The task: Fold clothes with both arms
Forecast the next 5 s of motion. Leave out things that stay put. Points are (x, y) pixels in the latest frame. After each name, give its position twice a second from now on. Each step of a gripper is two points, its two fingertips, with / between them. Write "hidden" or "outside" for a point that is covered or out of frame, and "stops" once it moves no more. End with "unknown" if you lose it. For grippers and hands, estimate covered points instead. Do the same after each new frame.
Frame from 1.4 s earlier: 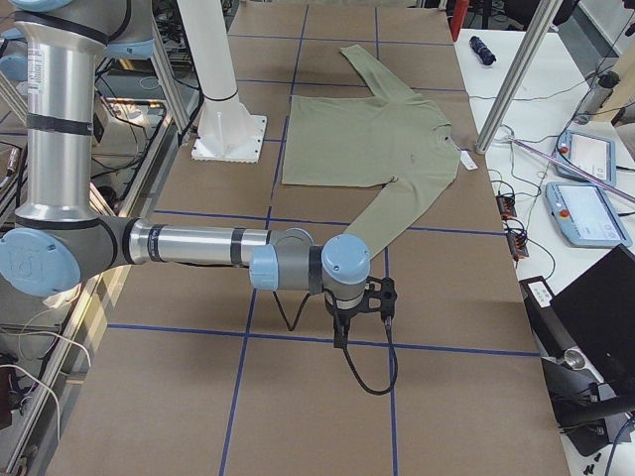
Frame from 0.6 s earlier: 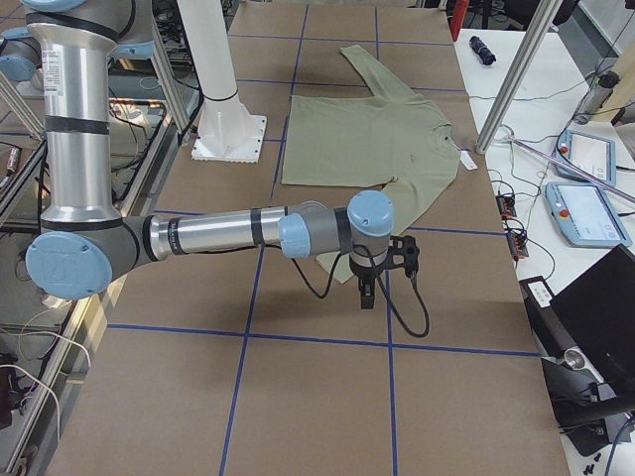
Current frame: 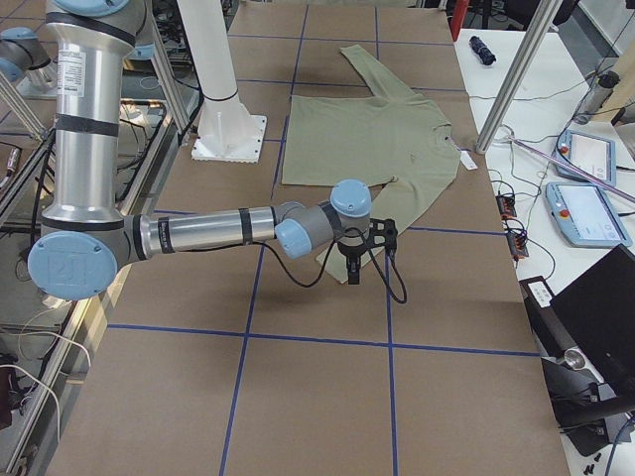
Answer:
olive green long-sleeve shirt: (375, 151) (375, 151) (375, 151) (375, 151) (375, 151) (375, 151) (375, 151) (376, 148) (377, 146) (376, 140) (373, 134)
robot's right gripper: (353, 250)/(354, 279) (343, 247)/(343, 273) (340, 253)/(341, 278) (338, 253)/(338, 277) (335, 257)/(335, 281) (334, 264)/(334, 280) (335, 268)/(335, 269) (352, 234)/(352, 235) (395, 159)/(395, 159) (417, 99)/(417, 100) (402, 62)/(402, 62)

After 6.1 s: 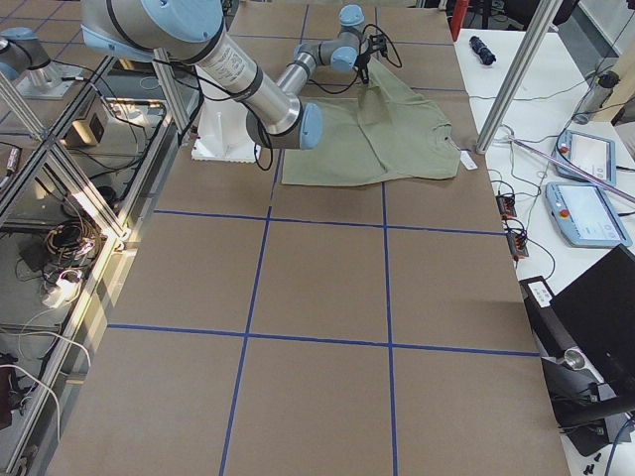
robot's left gripper: outside outside outside/(375, 1) (373, 14)/(371, 21) (356, 29)/(357, 36) (350, 40)/(353, 48) (347, 42)/(350, 50) (346, 43)/(350, 50) (346, 45)/(349, 52) (348, 49)/(349, 50) (350, 49)/(350, 49)
robot's right gripper: (365, 83)/(365, 83) (361, 68)/(364, 77) (361, 65)/(363, 82) (364, 99)/(363, 116) (362, 141)/(361, 161) (355, 167)/(356, 188) stops

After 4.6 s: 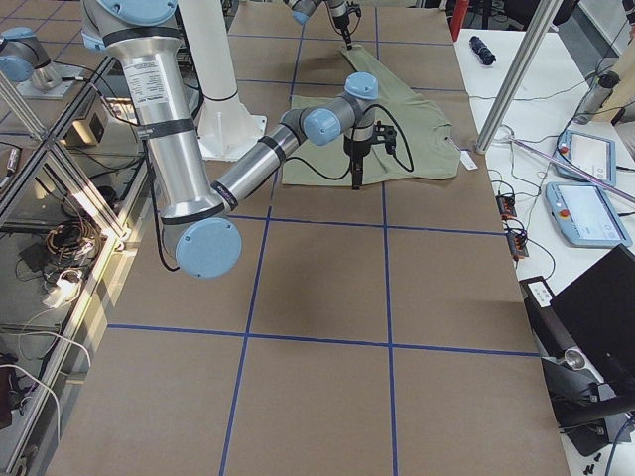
robot's left gripper: (348, 49)/(348, 49) (350, 49)/(350, 49) (371, 49)/(371, 49) (404, 48)/(404, 48) (390, 83)/(390, 83) (360, 135)/(360, 135) (351, 152)/(352, 152) (344, 148)/(349, 154) (346, 117)/(348, 125) (339, 88)/(338, 96) (331, 71)/(329, 79)
robot's right gripper: (354, 168)/(355, 189) (353, 173)/(354, 194) (343, 190)/(343, 212) (332, 211)/(331, 233) (332, 216)/(330, 240) (336, 217)/(333, 241) (339, 216)/(337, 241) (345, 209)/(344, 234) (343, 189)/(340, 212) (321, 167)/(315, 187) (291, 163)/(285, 181)

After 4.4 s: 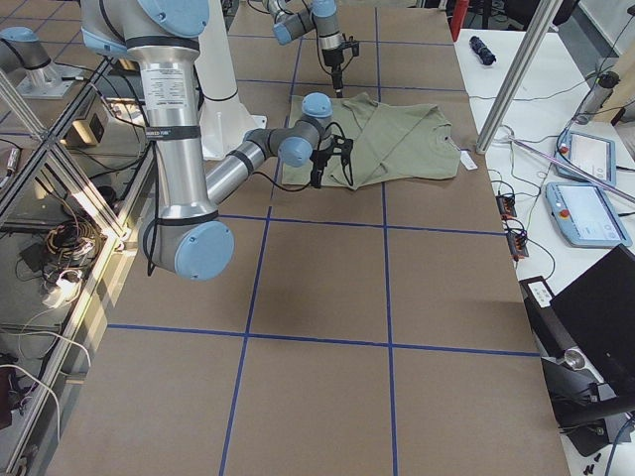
robot's left gripper: (340, 90)/(340, 99) (331, 71)/(329, 80) (330, 70)/(329, 78) (330, 71)/(328, 79) (330, 71)/(329, 80) (330, 72)/(329, 80) (331, 72)/(329, 81) (331, 74)/(330, 83) (319, 84)/(320, 93) (296, 93)/(298, 103) (291, 95)/(293, 105)
robot's right gripper: (324, 168)/(319, 188) (293, 163)/(286, 181) (285, 167)/(278, 185) (285, 172)/(279, 189) (287, 177)/(281, 193) (287, 180)/(282, 192) (286, 178)/(284, 184) (287, 177)/(287, 178) (290, 168)/(290, 169) stops

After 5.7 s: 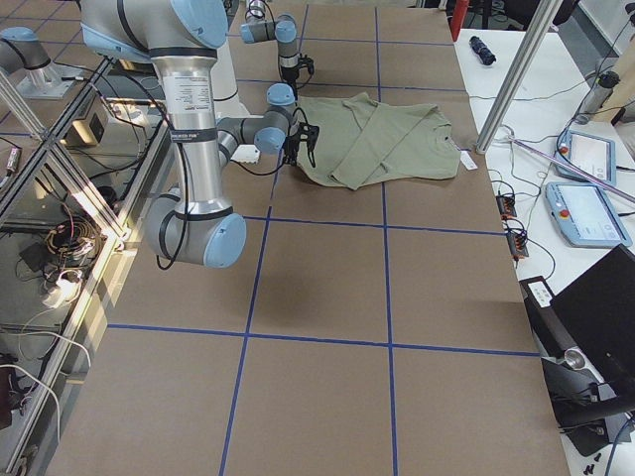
olive green long-sleeve shirt: (373, 142) (374, 142) (374, 142) (374, 142) (374, 142) (374, 142) (366, 141) (356, 140) (349, 140) (356, 141) (364, 142)
robot's left gripper: (292, 97)/(294, 107) (294, 98)/(296, 105) (297, 98)/(298, 103) (297, 96)/(299, 101) (296, 96)/(298, 102) (297, 98)/(297, 101) (296, 95)/(296, 95) (291, 85)/(291, 86) (269, 72)/(269, 73) (278, 69)/(278, 69) (321, 59)/(321, 59)
robot's right gripper: (294, 164)/(294, 165) (295, 164)/(294, 165) (295, 165)/(295, 165) (295, 165)/(295, 165) (295, 165)/(295, 166) (295, 165)/(295, 165) (296, 163)/(296, 164) (283, 161)/(283, 162) (262, 152)/(262, 152) (279, 150)/(279, 151) (322, 140)/(322, 141)

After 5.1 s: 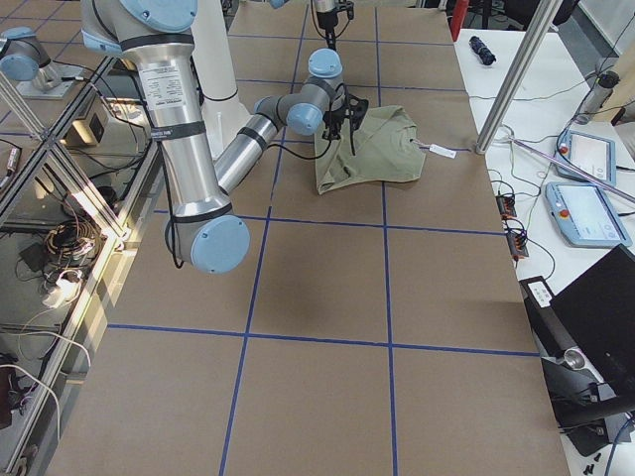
olive green long-sleeve shirt: (366, 142) (371, 141) (376, 140) (378, 141) (379, 141) (379, 143) stops
robot's left gripper: (333, 59)/(333, 59) (372, 67)/(372, 67) (391, 81)/(391, 82) (398, 90)/(398, 90) (400, 92)/(400, 93) (401, 93)/(401, 93) (401, 90)/(404, 95) (403, 80)/(408, 90) (401, 76)/(405, 85) stops
robot's right gripper: (337, 138)/(337, 139) (386, 148)/(386, 149) (403, 162)/(403, 163) (409, 166)/(408, 167) (412, 170)/(412, 171) (416, 171)/(416, 172) (416, 168)/(412, 175) (408, 159)/(399, 178) (372, 161)/(363, 181) (358, 172)/(348, 191) (351, 174)/(342, 191)

